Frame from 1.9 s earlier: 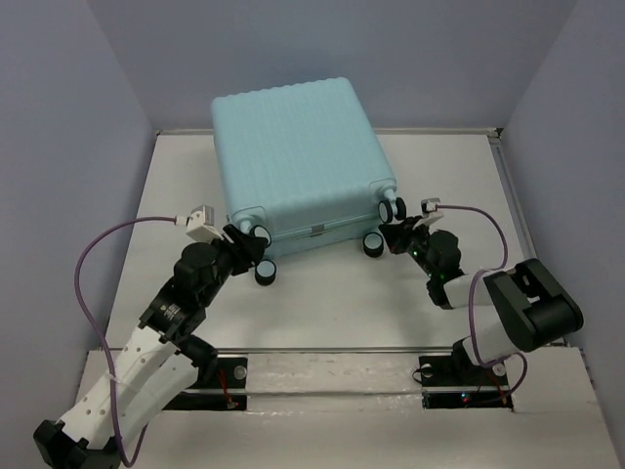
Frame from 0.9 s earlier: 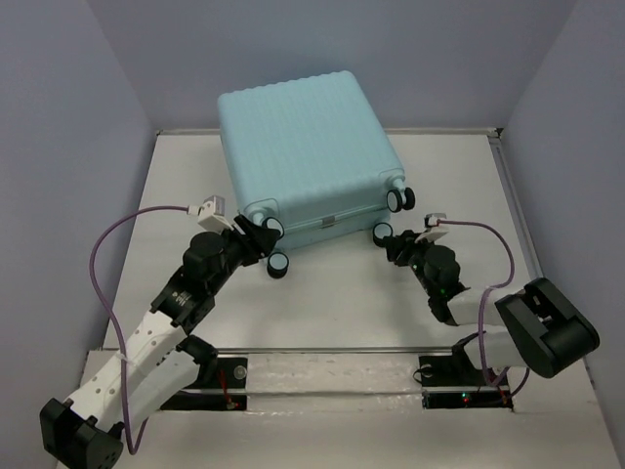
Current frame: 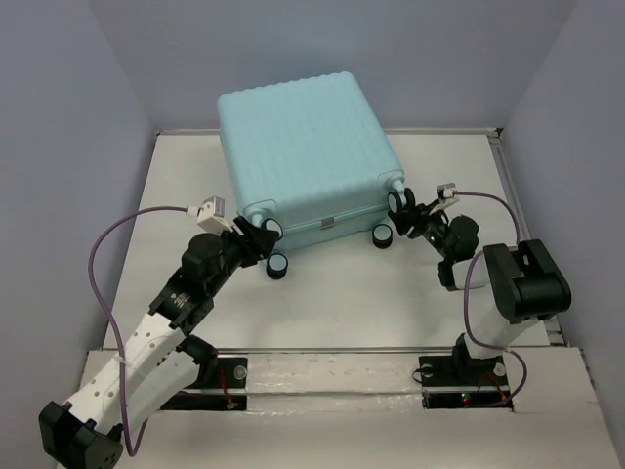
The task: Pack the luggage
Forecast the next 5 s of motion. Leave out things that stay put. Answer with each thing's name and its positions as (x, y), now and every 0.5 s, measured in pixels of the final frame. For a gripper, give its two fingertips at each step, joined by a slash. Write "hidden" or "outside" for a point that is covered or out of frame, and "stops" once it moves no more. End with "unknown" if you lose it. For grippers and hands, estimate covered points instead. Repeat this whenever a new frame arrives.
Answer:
robot's left gripper: (262, 237)/(277, 232) (262, 237)/(277, 232) (268, 234)/(283, 229) (265, 233)/(281, 228) (244, 241)/(261, 237) (245, 241)/(262, 237) (245, 241)/(262, 237) (246, 240)/(263, 236) (249, 240)/(265, 236) (268, 242)/(283, 238) (277, 231)/(294, 226)
robot's right gripper: (389, 209)/(399, 207) (391, 207)/(391, 207) (348, 237)/(348, 237) (353, 243)/(353, 243) (387, 218)/(398, 216) (380, 221)/(386, 219) (380, 220)/(388, 217) (384, 217)/(384, 217) (380, 220)/(380, 220) (318, 245)/(318, 245) (252, 249)/(252, 249)

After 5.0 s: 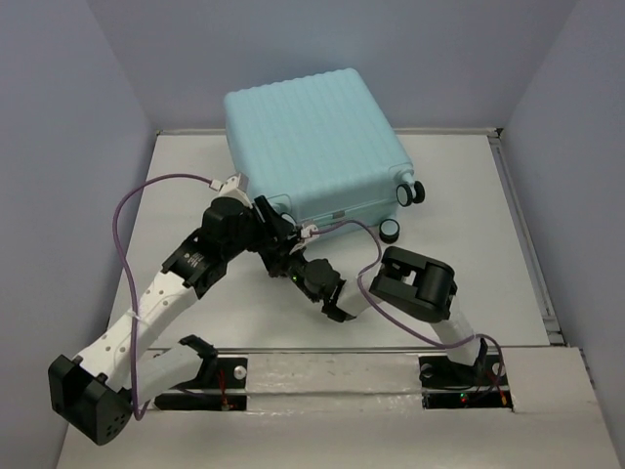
robot's left gripper: (278, 231)/(295, 225) (296, 235)/(312, 229) (297, 235)/(319, 229) (289, 228)/(311, 221) (281, 224)/(303, 220) (270, 262)/(282, 260) (276, 250)/(288, 249) (283, 246)/(283, 246) (274, 243)/(274, 243) (264, 234)/(264, 234) (179, 183)/(204, 168)
robot's right gripper: (253, 248)/(253, 248) (283, 288)/(302, 270) (294, 242)/(320, 231) (283, 236)/(303, 227) (287, 225)/(302, 219) (288, 225)/(304, 217) (288, 226)/(305, 216) (286, 226)/(303, 216) (295, 231)/(311, 220) (294, 242)/(310, 230) (287, 244)/(308, 227)

